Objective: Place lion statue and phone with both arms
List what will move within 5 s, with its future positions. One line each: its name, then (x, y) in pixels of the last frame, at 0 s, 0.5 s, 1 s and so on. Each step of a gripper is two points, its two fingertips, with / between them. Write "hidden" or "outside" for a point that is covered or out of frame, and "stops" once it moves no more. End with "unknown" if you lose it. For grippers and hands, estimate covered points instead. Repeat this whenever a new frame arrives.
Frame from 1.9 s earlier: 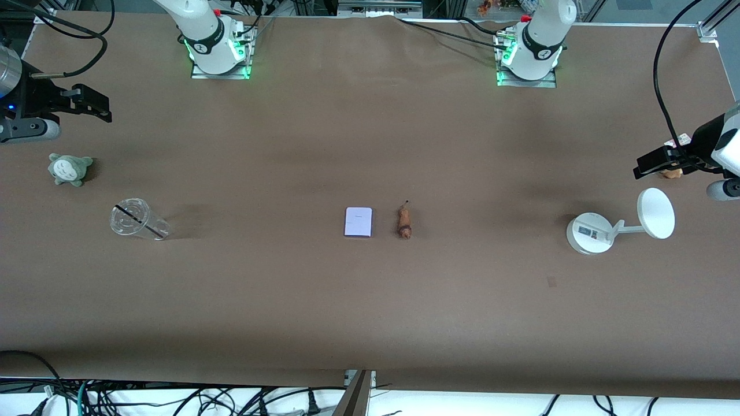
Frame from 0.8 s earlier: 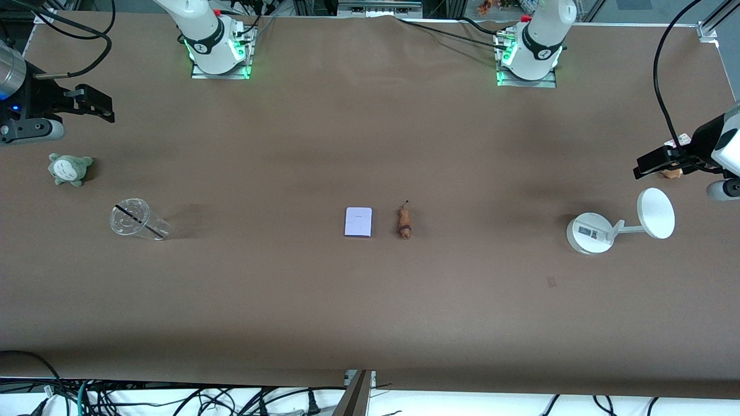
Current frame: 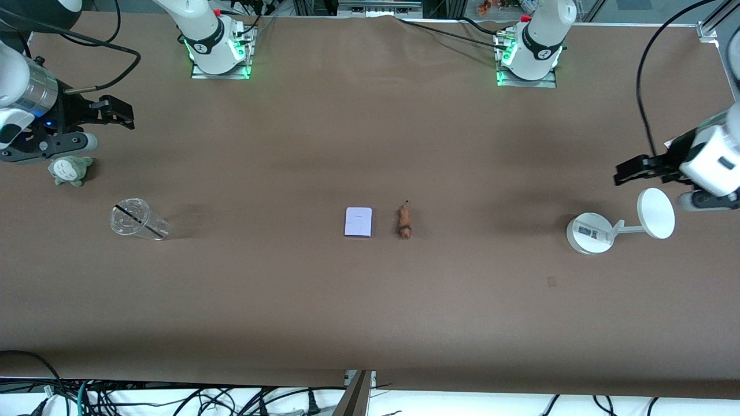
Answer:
brown lion statue: (405, 221) (405, 221) (405, 221) hidden hidden hidden hidden hidden hidden (560, 240) (554, 235)
robot's left gripper: (614, 181)/(658, 179) (498, 215)/(536, 212) (417, 232)/(451, 229) (392, 224)/(424, 221) (389, 228)/(420, 226) (395, 230)/(413, 229) (409, 237)/(421, 236) (485, 250)/(498, 250) (533, 245)/(546, 244) (552, 247)/(564, 245) (550, 244)/(562, 242)

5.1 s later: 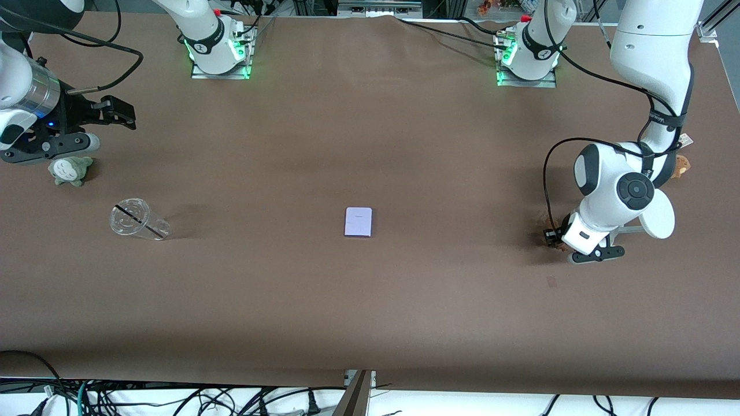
robot's left gripper: (550, 243)/(562, 241) (545, 243)/(566, 240) (546, 236)/(580, 231) (600, 222)/(640, 215) (654, 172)/(697, 163) (638, 170)/(681, 162) stops
robot's right gripper: (87, 134)/(132, 126) (87, 134)/(132, 126) (87, 134)/(132, 126) (98, 136)/(142, 127) (166, 156)/(209, 151) (243, 177)/(281, 178) (301, 194)/(334, 198) (319, 209)/(350, 216) (334, 216)/(363, 223) (345, 220)/(375, 224) (343, 223)/(373, 223)

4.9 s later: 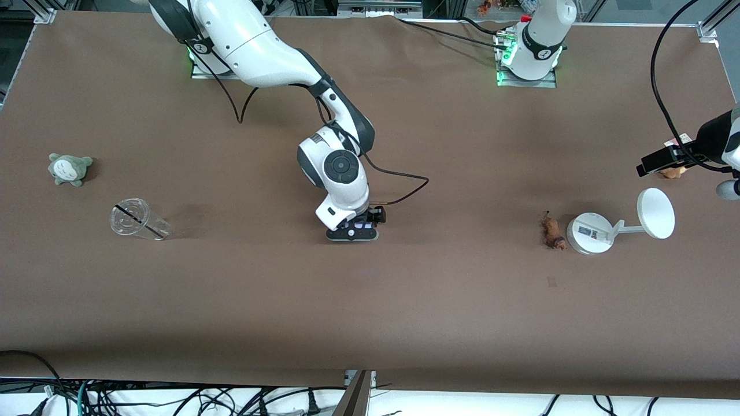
lavender folded phone: (358, 222) (358, 222) (357, 223) (346, 229) (312, 234) (251, 229) (204, 225) (192, 226) (198, 229) stops
robot's right gripper: (344, 223)/(374, 223) (342, 224)/(372, 224) (342, 224)/(370, 224) (334, 232)/(360, 232) (299, 236)/(327, 235) (232, 232)/(261, 228) (175, 230)/(204, 226) (177, 231)/(204, 227) (183, 234)/(209, 230) stops

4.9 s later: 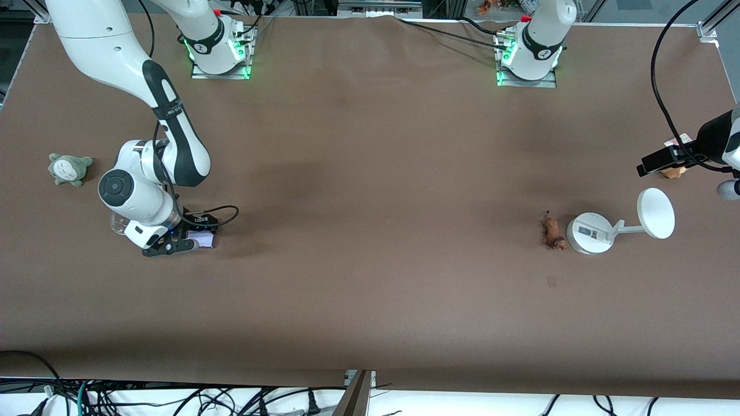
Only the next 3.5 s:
robot's right gripper: (184, 235)/(212, 230) (182, 235)/(210, 231) (157, 203)/(190, 199) (114, 159)/(156, 154) (95, 141)/(140, 136) (95, 142)/(140, 137) (90, 140)/(135, 136) (84, 125)/(129, 121)

